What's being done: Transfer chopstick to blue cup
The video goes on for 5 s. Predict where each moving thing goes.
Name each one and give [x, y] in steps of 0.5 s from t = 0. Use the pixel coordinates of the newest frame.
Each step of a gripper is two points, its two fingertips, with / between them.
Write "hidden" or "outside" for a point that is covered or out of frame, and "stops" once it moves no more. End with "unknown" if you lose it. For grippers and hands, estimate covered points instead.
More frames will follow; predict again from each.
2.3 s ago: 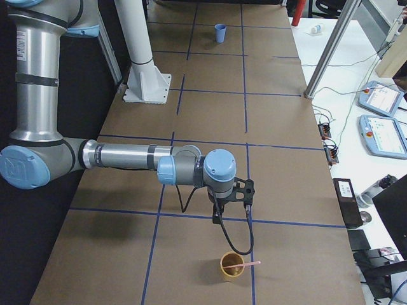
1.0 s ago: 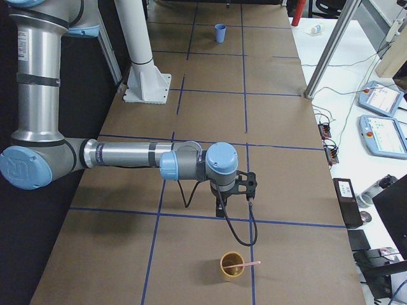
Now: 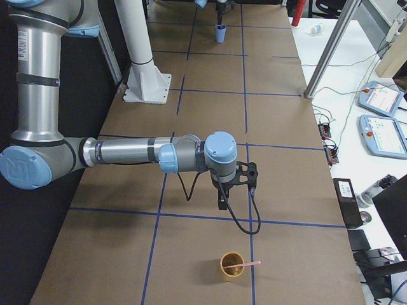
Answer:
blue cup: [220, 33] [222, 32] [224, 30] [223, 49] [222, 75] [221, 81] stops
robot's left gripper: [218, 27]/[218, 30] [219, 29]/[219, 30] [224, 25]/[224, 25] [220, 45]/[220, 46] [221, 71]/[221, 71] [219, 78]/[219, 79] [225, 65]/[227, 71] [230, 49]/[233, 54] [230, 35]/[231, 41] [229, 26]/[227, 34] [228, 25]/[227, 33]
robot's right gripper: [226, 182]/[224, 205] [226, 180]/[224, 203] [224, 179]/[223, 202] [224, 180]/[222, 203] [224, 180]/[222, 203] [224, 180]/[222, 203] [224, 182]/[222, 205] [222, 206]/[220, 231] [229, 231]/[228, 258] [241, 240]/[241, 268] [250, 245]/[250, 273]

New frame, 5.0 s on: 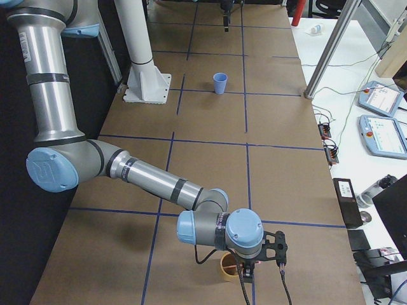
pink chopstick: [242, 265] [242, 265] [242, 265] [242, 264] [247, 259] [251, 241] [256, 217] [255, 182] [248, 133] [241, 84] [236, 66]
robot's left gripper: [228, 25]/[227, 33] [228, 25]/[226, 32] [228, 25]/[226, 32] [228, 25]/[226, 32] [228, 24]/[226, 31] [227, 23]/[225, 31] [226, 22]/[225, 30] [231, 16]/[228, 24] [236, 5]/[231, 13] outside/[233, 3] outside
robot's right gripper: [250, 244]/[249, 273] [248, 254]/[247, 283] [252, 257]/[250, 282] [254, 258]/[253, 276] [263, 257]/[263, 260] [270, 253]/[270, 256] [270, 228]/[270, 231] [291, 160]/[292, 162] [278, 98]/[278, 99] [258, 66]/[257, 68] [246, 52]/[245, 53]

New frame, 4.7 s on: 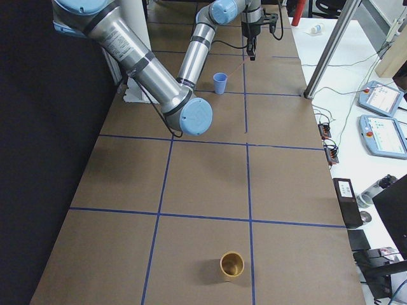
pink chopstick: [238, 67] [234, 66] [230, 65] [227, 65] [227, 70] [228, 75] hidden hidden [229, 74] stops
robot's right gripper: [253, 60]/[253, 61] [242, 50]/[242, 51] [241, 51]/[240, 52] [236, 54]/[236, 55] [235, 50]/[235, 57] [236, 62]/[236, 75] [236, 99]/[240, 114] [233, 157]/[239, 177] [231, 183]/[236, 205] [227, 186]/[228, 208] [228, 185]/[228, 207]

